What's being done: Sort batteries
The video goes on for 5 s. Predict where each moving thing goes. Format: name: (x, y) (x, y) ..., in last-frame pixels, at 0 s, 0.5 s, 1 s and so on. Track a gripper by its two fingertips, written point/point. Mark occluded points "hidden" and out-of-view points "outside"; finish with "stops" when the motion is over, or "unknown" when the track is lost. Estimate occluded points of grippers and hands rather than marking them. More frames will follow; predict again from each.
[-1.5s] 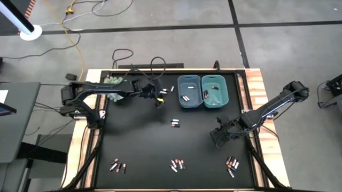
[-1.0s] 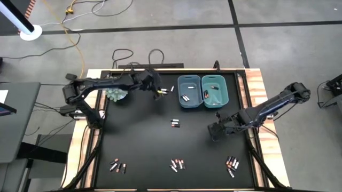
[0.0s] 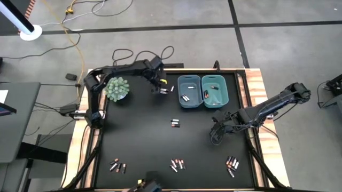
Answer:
white battery: (163, 92) (163, 93) (162, 94) (163, 97) (161, 111) (158, 128) (155, 143) (152, 154) (151, 162) (150, 167) (149, 171)
white battery: (164, 90) (165, 91) (166, 93) (167, 95) (163, 108) (155, 123) (149, 137) (143, 149) (139, 155) hidden hidden
robot's left gripper: (162, 82)/(162, 87) (165, 85)/(164, 90) (166, 84)/(165, 89) (165, 86)/(165, 86) (164, 84)/(164, 84) (166, 80)/(167, 83) (159, 83)/(160, 87) (146, 110)/(148, 114) (145, 134)/(146, 139) (144, 165)/(144, 170) (146, 166)/(146, 172)

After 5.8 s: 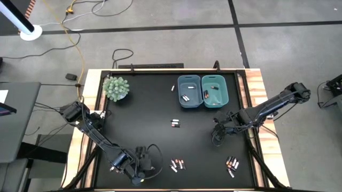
white battery: hidden hidden hidden hidden hidden (154, 153) hidden hidden hidden hidden (191, 89)
robot's left gripper: (150, 165)/(149, 171) (153, 164)/(152, 170) (155, 162)/(155, 168) (153, 161)/(152, 164) (154, 158)/(153, 160) (160, 137)/(160, 138) (173, 102)/(174, 104) (190, 83)/(190, 84) (191, 90)/(191, 91) (192, 87)/(192, 92) (192, 70)/(193, 76)

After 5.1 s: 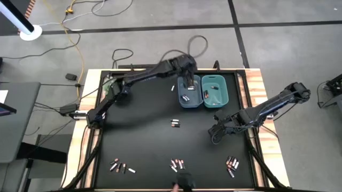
robot's left gripper: (189, 66)/(191, 72) (167, 59)/(171, 63) (166, 78)/(169, 82) (172, 83)/(175, 87) (171, 82)/(174, 86) (172, 82)/(175, 86) (172, 83)/(175, 87) (173, 84)/(176, 88) (173, 84)/(176, 88) (172, 85)/(174, 87) (171, 87)/(172, 89)

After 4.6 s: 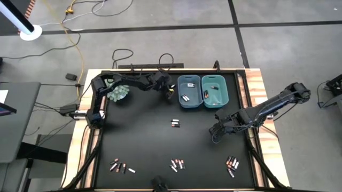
white battery: (173, 86) (172, 87) (172, 87) (172, 87) (171, 88) (170, 93) (170, 94) (180, 87) (187, 85) (189, 90) (191, 94)
robot's left gripper: (172, 85)/(174, 87) (171, 87)/(172, 89) (170, 88)/(171, 90) (171, 88)/(171, 89) (169, 88)/(169, 89) (165, 94)/(166, 95) (166, 94)/(166, 95) (175, 83)/(175, 85) (188, 87)/(188, 88) (188, 93)/(188, 94) (189, 92)/(190, 94)

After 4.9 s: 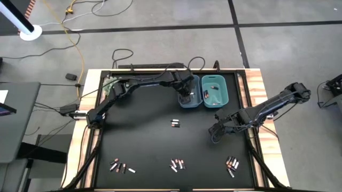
white battery: hidden hidden hidden (190, 84) (190, 84) (190, 84) (190, 84) (190, 84) (190, 84) (189, 84) (183, 83)
white battery: (191, 94) hidden hidden (188, 95) (188, 95) (188, 95) (188, 95) (188, 95) (188, 95) (187, 95) (180, 94)
blue plastic bin: (189, 91) (189, 91) (189, 91) (189, 91) (189, 91) (189, 91) (189, 91) (189, 91) (189, 91) (189, 91) (181, 90)
teal plastic bin: (215, 91) (215, 91) (215, 91) (215, 91) (215, 91) (215, 91) (215, 91) (215, 91) (215, 91) (213, 91) (204, 91)
robot's left gripper: (189, 92)/(190, 94) (189, 90)/(190, 94) (192, 81)/(193, 84) (184, 83)/(186, 87) (169, 95)/(170, 98) (144, 95)/(145, 98) (138, 93)/(140, 96) stops
robot's right gripper: (212, 129)/(216, 126) (212, 129)/(216, 126) (211, 129)/(215, 127) (211, 129)/(215, 127) (211, 128)/(215, 125) (204, 98)/(208, 95) (219, 74)/(224, 74) (223, 84)/(229, 83) (222, 87)/(227, 86) (222, 91)/(222, 91) (212, 92)/(212, 92)

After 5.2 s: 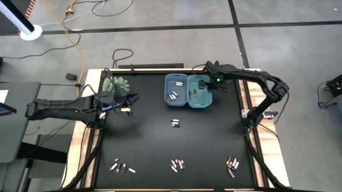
white battery: (180, 83) (170, 82) stops
white battery: (175, 94) (165, 94) stops
blue plastic bin: (176, 90) (166, 89) stops
teal plastic bin: (199, 91) (189, 90) stops
robot's left gripper: (138, 92)/(140, 95) (137, 90)/(139, 93) (136, 90)/(138, 92) (136, 87)/(137, 90) (135, 87)/(137, 90) (135, 88)/(137, 90) (136, 89)/(138, 91) (143, 103)/(143, 105) (147, 117)/(147, 117) (154, 121)/(154, 121) (154, 110)/(158, 115)
robot's right gripper: (207, 92)/(207, 92) (196, 91)/(196, 91) (199, 90)/(199, 90) (198, 90)/(199, 90) (198, 90)/(199, 90) (197, 88)/(200, 88) (208, 84)/(212, 83) (219, 103)/(223, 101) (213, 119)/(216, 117) (211, 121)/(213, 119) (210, 121)/(212, 119)

